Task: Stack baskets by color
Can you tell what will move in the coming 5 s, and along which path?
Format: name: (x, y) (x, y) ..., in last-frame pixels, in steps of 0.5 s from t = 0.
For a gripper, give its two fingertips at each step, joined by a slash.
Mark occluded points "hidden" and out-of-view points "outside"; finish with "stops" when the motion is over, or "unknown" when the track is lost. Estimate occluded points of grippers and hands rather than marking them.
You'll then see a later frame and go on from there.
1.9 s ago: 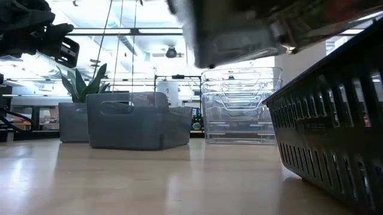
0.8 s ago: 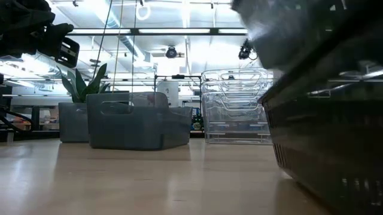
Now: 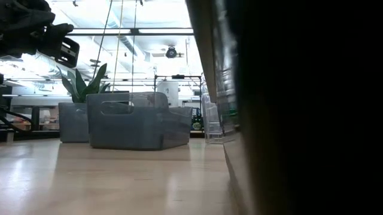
black slotted basket: (302, 96) (303, 96) (303, 102) (302, 118) (301, 125) stops
black slotted basket: (308, 116) (309, 116) (308, 120) (303, 130) (299, 134) stops
robot's left gripper: (72, 26)/(58, 17) (72, 26)/(58, 17) (72, 26)/(58, 17) (72, 24)/(58, 14) (69, 29)/(57, 15) (70, 28)/(59, 14) (89, 33)/(82, 22) (45, 62)/(36, 48) outside (62, 63)/(55, 54) (144, 58)/(140, 54)
robot's right gripper: (281, 16)/(276, 31) (281, 51)/(277, 62) (288, 75)/(282, 88) (274, 138)/(273, 137) (236, 88)/(236, 88) (234, 33)/(234, 33) (262, 36)/(262, 37) (285, 38)/(285, 38) (289, 38)/(289, 38) stops

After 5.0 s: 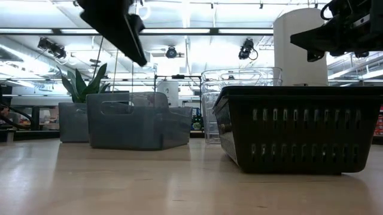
translucent gray bin: (138, 122) (138, 122) (138, 122) (126, 104) (119, 66) (101, 71) (92, 88) (88, 107) (86, 113) stops
translucent gray bin: (96, 122) (96, 122) (96, 122) (87, 123) stops
robot's left gripper: (144, 58)/(140, 54) (139, 101)/(124, 101) (129, 119)/(124, 120) (124, 94)/(124, 94) (118, 49)/(118, 49) (100, 63)/(99, 63) (95, 89)/(94, 89) (90, 97)/(88, 97) (127, 79)/(126, 80) (160, 97)/(160, 98) (159, 120)/(158, 122)

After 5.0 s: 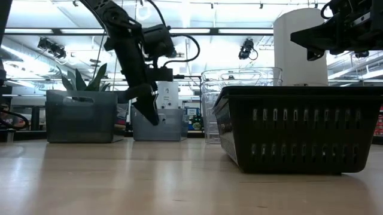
translucent gray bin: (86, 123) (86, 123) (86, 123) (86, 123) (87, 123) (90, 123) stops
translucent gray bin: (160, 125) (157, 121) (150, 73) (108, 71) (84, 73) (89, 82) (95, 91) (93, 100) (91, 103) stops
robot's left gripper: (159, 120)/(158, 122) (158, 120)/(158, 120) (155, 69)/(155, 69) (99, 45)/(99, 45) (85, 75)/(85, 75) (97, 64)/(96, 64) (91, 85)/(91, 85) (92, 84)/(87, 83) (53, 66)/(44, 53) (12, 72)/outside outside

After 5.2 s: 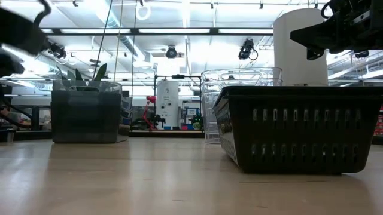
black slotted basket: (300, 125) (300, 125) (300, 125) (300, 125) (300, 125) (299, 125) (285, 125) stops
black slotted basket: (299, 134) (299, 134) (299, 134) (299, 134) (299, 134) (297, 134) (284, 134) stops
black slotted basket: hidden hidden (46, 83) (137, 27) (225, 32) (267, 41) (290, 76) (285, 114) stops
robot's left gripper: outside outside (43, 97)/(42, 97) (169, 35)/(169, 35) (225, 43)/(225, 43) (232, 66)/(232, 66) (230, 71)/(230, 65) (233, 71)/(233, 65) (223, 63)/(220, 59) (197, 70)/(195, 69) (174, 60)/(174, 60)

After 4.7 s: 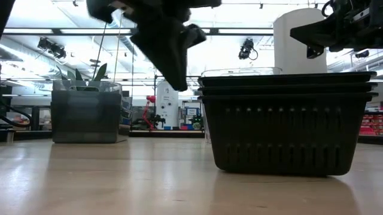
robot's left gripper: (185, 82)/(183, 82) (158, 52)/(158, 51) (132, 42)/(132, 41) (116, 43)/(116, 43) (108, 49)/(108, 48) (105, 55)/(104, 55) (101, 58)/(101, 58) (100, 62)/(100, 62) (99, 67)/(99, 67) stops

